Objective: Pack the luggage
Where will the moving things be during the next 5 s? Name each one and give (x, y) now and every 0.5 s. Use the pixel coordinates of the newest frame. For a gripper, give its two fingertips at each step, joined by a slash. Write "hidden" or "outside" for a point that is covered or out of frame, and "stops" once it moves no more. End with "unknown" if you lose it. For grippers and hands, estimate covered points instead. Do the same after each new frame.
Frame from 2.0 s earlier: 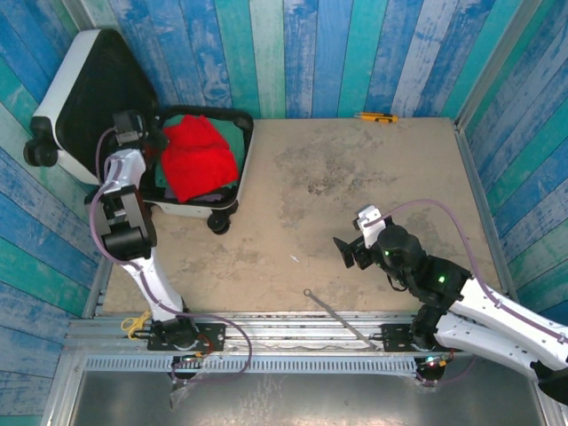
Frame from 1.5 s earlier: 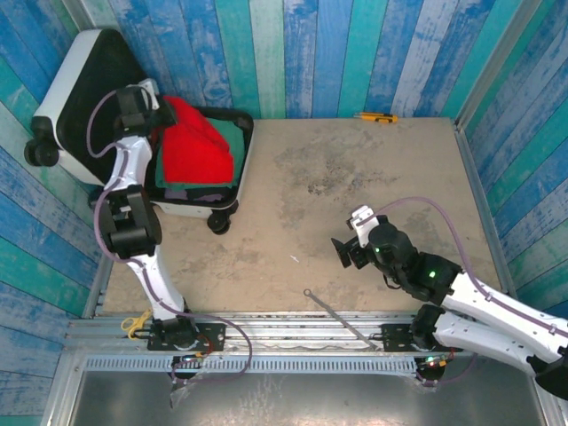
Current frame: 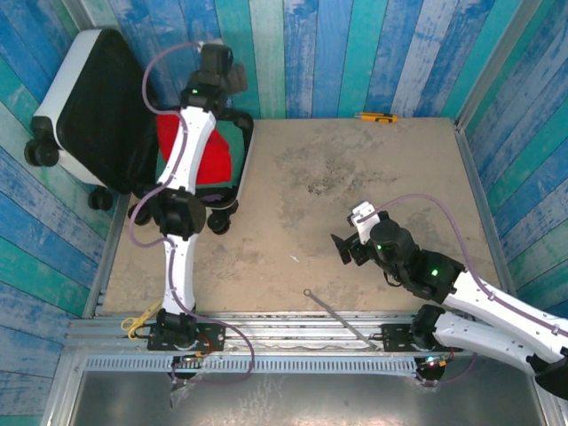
red garment: (192, 151) (192, 151) (192, 151) (194, 150) (195, 152) (198, 151) stops
robot's left gripper: (204, 79)/(235, 73) (196, 119)/(220, 118) (195, 127)/(205, 126) (202, 130)/(203, 130) (205, 120)/(206, 120) (208, 120)/(209, 120) (208, 119)/(209, 119) (197, 109)/(218, 102) (186, 114)/(205, 105) (210, 104)/(220, 100) (193, 132)/(217, 122)

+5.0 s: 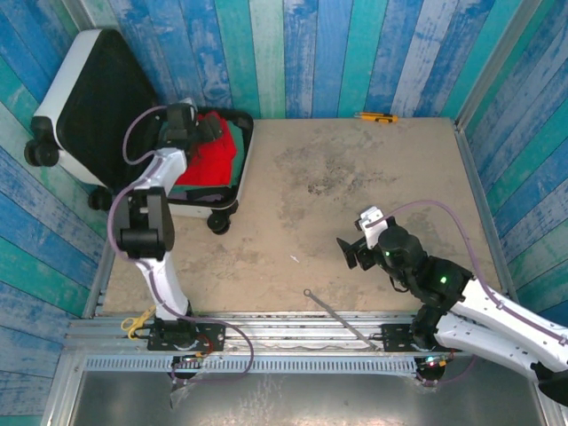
white wheeled suitcase: (142, 135) (142, 135) (142, 135) (142, 135) (142, 135) (142, 135) (161, 136) (188, 148) (199, 154) (221, 154) (257, 154)
robot's left gripper: (192, 132)/(217, 122) (95, 112)/(134, 96) (87, 135)/(118, 136) (68, 118)/(98, 123) (58, 119)/(90, 125) (54, 124)/(61, 124) (111, 112)/(114, 113) (287, 120)/(322, 134) (100, 83)/(142, 69) (108, 125)/(122, 116) (142, 143)/(144, 142)
robot's right gripper: (339, 238)/(370, 219) (328, 232)/(358, 211) (312, 219)/(340, 194) (294, 218)/(319, 193) (292, 216)/(317, 190) (290, 217)/(315, 192) (293, 223)/(318, 198) (308, 232)/(334, 209) (298, 226)/(325, 203) (287, 216)/(313, 192) (292, 210)/(319, 185)

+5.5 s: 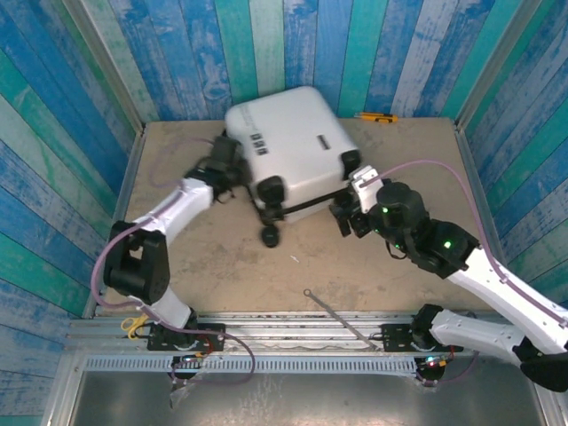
white wheeled suitcase: (294, 154) (358, 148) (358, 148) (358, 148) (360, 147) (364, 146) (366, 146) (367, 146) (367, 146) (370, 146) (375, 146)
robot's left gripper: (243, 172)/(244, 172) (336, 186)/(345, 186) (252, 97)/(279, 93) (301, 118)/(317, 117) (306, 113)/(318, 114) (329, 124)/(341, 127) (330, 122)/(341, 125) (331, 122)/(341, 125) (331, 121)/(341, 124) (331, 121)/(340, 124) (332, 122)/(332, 122)
robot's right gripper: (331, 206)/(363, 185) (368, 209)/(397, 201) (327, 242)/(350, 238) (323, 215)/(344, 216) (340, 204)/(360, 207) (350, 206)/(364, 207) (377, 201)/(377, 201) (349, 210)/(373, 209) (357, 206)/(378, 210) (370, 201)/(375, 202) (393, 205)/(393, 205)

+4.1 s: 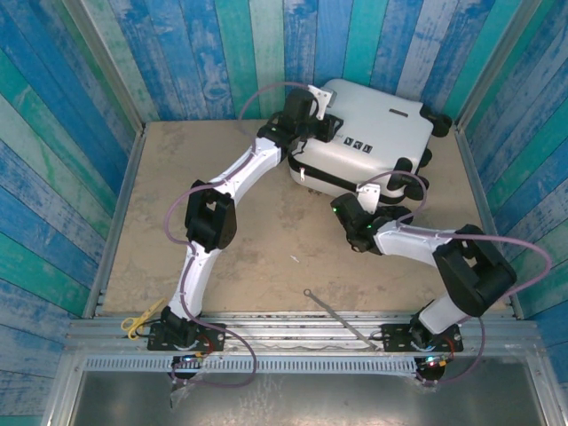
white wheeled suitcase: (367, 146) (371, 146) (375, 146) (377, 147) (380, 147) (365, 146) (351, 148) (350, 149) (351, 150) stops
robot's left gripper: (331, 121)/(341, 124) (331, 121)/(340, 124) (331, 120)/(331, 120) (323, 123)/(324, 123) (331, 145)/(348, 158) (297, 146)/(315, 154) (301, 120)/(308, 121) (329, 112)/(330, 112) (330, 119)/(330, 119) (335, 122)/(335, 122) (319, 125)/(325, 126)
robot's right gripper: (357, 205)/(377, 209) (377, 201)/(379, 201) (396, 205)/(396, 205) (398, 205)/(399, 205) (404, 206)/(404, 206) (366, 206)/(366, 206) (335, 209)/(335, 209) (333, 210)/(333, 210) (337, 215)/(337, 215) (372, 253)/(372, 253) (367, 249)/(379, 250)

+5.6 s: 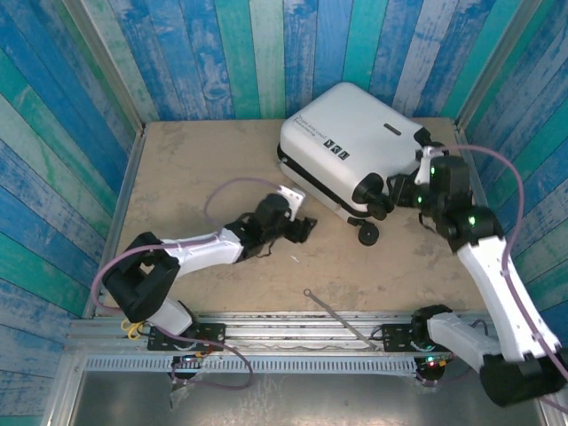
white wheeled suitcase: (354, 154) (354, 154) (354, 154) (354, 154) (354, 154) (354, 154) (353, 154) (351, 155) (344, 157) (334, 159) (333, 160)
robot's left gripper: (294, 211)/(314, 221) (320, 224)/(332, 237) (329, 211)/(340, 223) (328, 200)/(336, 208) (338, 207)/(343, 215) (342, 209)/(342, 210) (343, 212)/(343, 212) (335, 214)/(335, 214) (308, 206)/(309, 206) (291, 204)/(291, 204) (291, 213)/(291, 213)
robot's right gripper: (388, 180)/(405, 183) (387, 153)/(404, 157) (375, 149)/(390, 150) (371, 147)/(385, 148) (370, 148)/(384, 148) (372, 148)/(386, 148) (389, 146)/(409, 147) (413, 126)/(434, 130) (402, 148)/(420, 154) (382, 158)/(400, 158) (379, 161)/(398, 159)

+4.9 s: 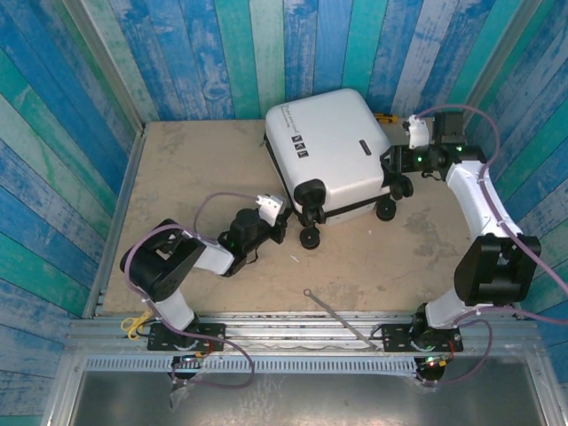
white wheeled suitcase: (334, 159) (328, 163) (322, 167) stops
robot's left gripper: (291, 212)/(291, 212) (292, 219)/(292, 219) (289, 226)/(289, 226) (289, 226)/(290, 226) (289, 226)/(289, 226) (289, 226)/(289, 226) (289, 226)/(289, 227) (296, 235)/(296, 235) (304, 238)/(304, 238) (322, 236)/(323, 237) (374, 251)/(374, 251)
robot's right gripper: (380, 161)/(399, 159) (376, 164)/(393, 161) (357, 186)/(375, 179) (340, 208)/(356, 195) (346, 213)/(358, 188) (339, 210)/(343, 182) (336, 207)/(339, 182) (335, 207)/(338, 183) (335, 206)/(339, 184) (335, 205)/(340, 184) (312, 190)/(319, 171)

